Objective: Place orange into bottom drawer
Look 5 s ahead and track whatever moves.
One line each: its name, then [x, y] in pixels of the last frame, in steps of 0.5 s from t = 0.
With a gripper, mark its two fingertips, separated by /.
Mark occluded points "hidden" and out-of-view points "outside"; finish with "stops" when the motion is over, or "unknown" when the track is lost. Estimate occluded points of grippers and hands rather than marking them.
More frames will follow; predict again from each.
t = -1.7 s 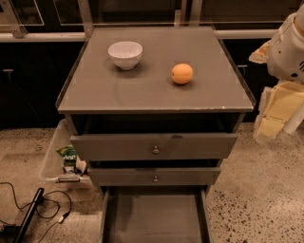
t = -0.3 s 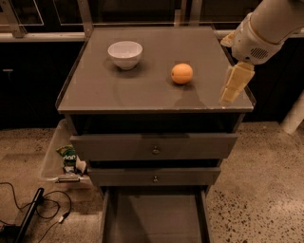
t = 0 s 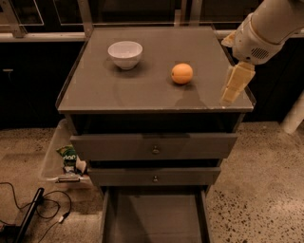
robot gripper: [225, 103]/[222, 43] [214, 102]/[216, 46] [205, 98]/[211, 49] [197, 94]/[206, 52] [191, 91]/[200, 53] [184, 91]/[194, 54] [178, 90]/[187, 55] [176, 86]/[183, 59] [175, 83]/[180, 63] [176, 82]/[180, 65] [181, 83]/[184, 64]

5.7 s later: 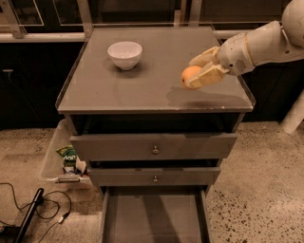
orange: [193, 78] [202, 96] [210, 126] [209, 129] [206, 151] [197, 175] [191, 189] [190, 191] [187, 203] [183, 212] [181, 217]
robot gripper: [188, 84]/[190, 64] [196, 104]/[198, 81] [204, 136]/[206, 111] [202, 138]/[204, 113] [199, 159]/[201, 136] [190, 183]/[193, 161] [186, 197]/[188, 176] [184, 199]/[187, 178] [181, 211]/[184, 191] [177, 219]/[180, 202] [175, 224]/[179, 207]

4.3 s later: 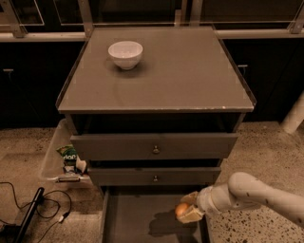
orange: [183, 211] [181, 216] [178, 217] [174, 215] [168, 214] [163, 216] [161, 217] stops
robot gripper: [178, 218]/[181, 200] [176, 222]/[180, 205] [173, 223]/[177, 206] [169, 222]/[173, 205] [163, 221]/[167, 204] [158, 222]/[163, 206] [157, 223]/[161, 208] [156, 224]/[161, 209] [156, 224]/[161, 209] [156, 224]/[161, 208] [161, 225]/[169, 204]

